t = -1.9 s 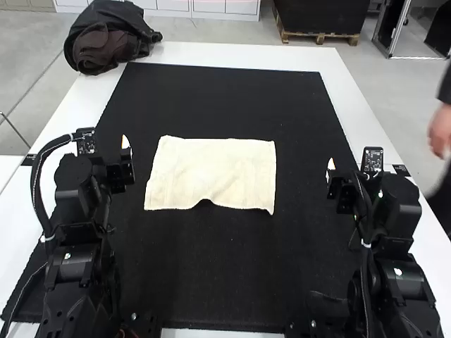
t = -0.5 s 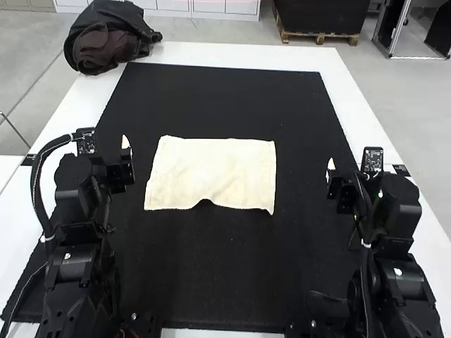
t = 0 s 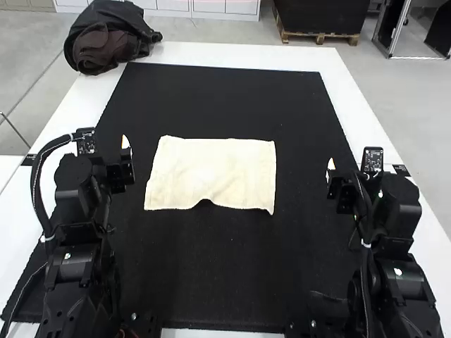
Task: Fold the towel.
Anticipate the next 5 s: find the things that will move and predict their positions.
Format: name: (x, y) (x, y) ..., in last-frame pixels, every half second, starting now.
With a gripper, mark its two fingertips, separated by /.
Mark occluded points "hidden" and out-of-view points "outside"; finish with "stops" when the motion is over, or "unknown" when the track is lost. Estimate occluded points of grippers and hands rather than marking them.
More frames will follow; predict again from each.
robot's left gripper: (85, 147)/(124, 139) (86, 147)/(124, 139) (86, 147)/(124, 139) (86, 147)/(124, 139) (86, 147)/(124, 139) (85, 147)/(124, 139) (72, 111)/(116, 109) (61, 34)/(108, 36) (112, 110)/(144, 115) (130, 140)/(158, 142) (140, 147)/(166, 147)
robot's right gripper: (334, 160)/(370, 158) (334, 160)/(370, 158) (334, 160)/(370, 158) (334, 160)/(370, 158) (334, 160)/(370, 158) (331, 161)/(367, 157) (344, 129)/(386, 121) (348, 61)/(387, 59) (313, 115)/(341, 115) (296, 138)/(321, 138) (277, 143)/(300, 142)

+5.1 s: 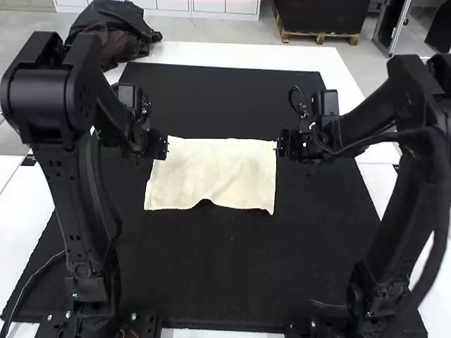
robot's left gripper: (141, 146)/(166, 146) (144, 146)/(169, 145) (146, 147)/(170, 147) (142, 145)/(166, 145) (142, 149)/(166, 148) (162, 148)/(162, 148) (161, 146)/(161, 146) (158, 130)/(158, 130) (153, 130)/(153, 130) (150, 132)/(150, 132) (147, 144)/(147, 144)
robot's right gripper: (275, 143)/(297, 142) (268, 142)/(289, 141) (265, 146)/(285, 146) (262, 147)/(282, 146) (263, 148)/(282, 146) (273, 147)/(273, 147) (277, 146)/(277, 146) (278, 136)/(278, 136) (277, 134)/(277, 134) (277, 136)/(277, 136) (278, 144)/(278, 144)

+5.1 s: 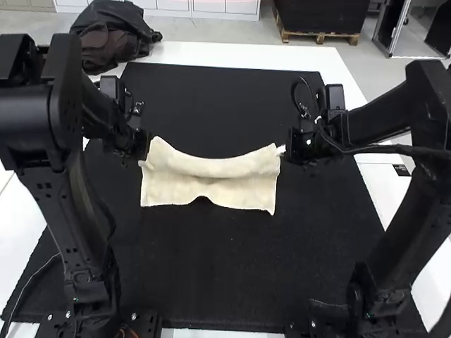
cream towel: (209, 177) (209, 183) (210, 187) (211, 191) (211, 192) (211, 192) (211, 192) (211, 192) (213, 192) (212, 191) (205, 189)
robot's left gripper: (147, 149)/(147, 149) (146, 155)/(146, 155) (141, 170)/(141, 170) (135, 186)/(146, 187) (120, 184)/(148, 189) (118, 168)/(147, 172) (117, 170)/(147, 174) (117, 165)/(146, 169) (113, 152)/(144, 155) (105, 152)/(136, 153) (104, 150)/(135, 151)
robot's right gripper: (278, 148)/(278, 148) (282, 164)/(282, 164) (283, 177)/(283, 177) (282, 189)/(285, 189) (276, 192)/(296, 195) (271, 181)/(290, 183) (261, 182)/(281, 183) (260, 188)/(280, 189) (268, 189)/(269, 189) (282, 172)/(282, 172) (246, 155)/(246, 155)

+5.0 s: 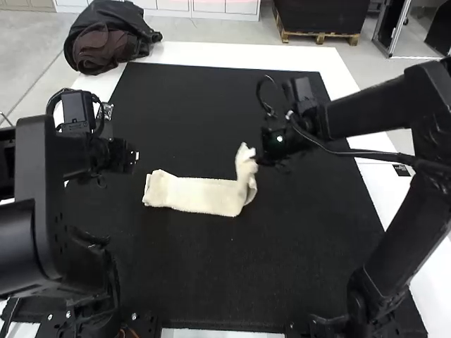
cream towel: (205, 189) (195, 189) (186, 188) (180, 189) (178, 192) stops
robot's left gripper: (104, 150)/(135, 151) (102, 146)/(134, 147) (82, 156)/(116, 152) (80, 157)/(114, 153) (80, 156)/(114, 153) (80, 156)/(114, 152) (80, 157)/(114, 153) (80, 157)/(114, 153) (75, 157)/(109, 153) stops
robot's right gripper: (246, 155)/(246, 155) (208, 157)/(208, 157) (179, 158)/(179, 158) (161, 164)/(161, 164) (139, 137)/(156, 134) (174, 122)/(174, 122) (188, 169)/(188, 169) (180, 177)/(180, 177) (178, 190)/(178, 190) (178, 185)/(178, 185) (168, 153)/(168, 153)

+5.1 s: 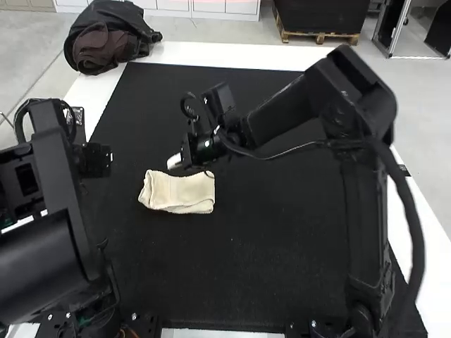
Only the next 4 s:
robot's left gripper: (72, 156)/(107, 153) (72, 157)/(107, 152) (72, 157)/(107, 152) (72, 157)/(107, 152) (67, 139)/(103, 134) (90, 85)/(125, 81) (81, 17)/(125, 10) (33, 6)/(94, 4) (71, 63)/(121, 70)
robot's right gripper: (168, 161)/(168, 161) (161, 174)/(161, 174) (157, 183)/(157, 183) (154, 187)/(154, 186) (160, 113)/(160, 113) outside outside outside (382, 82)/(431, 92)

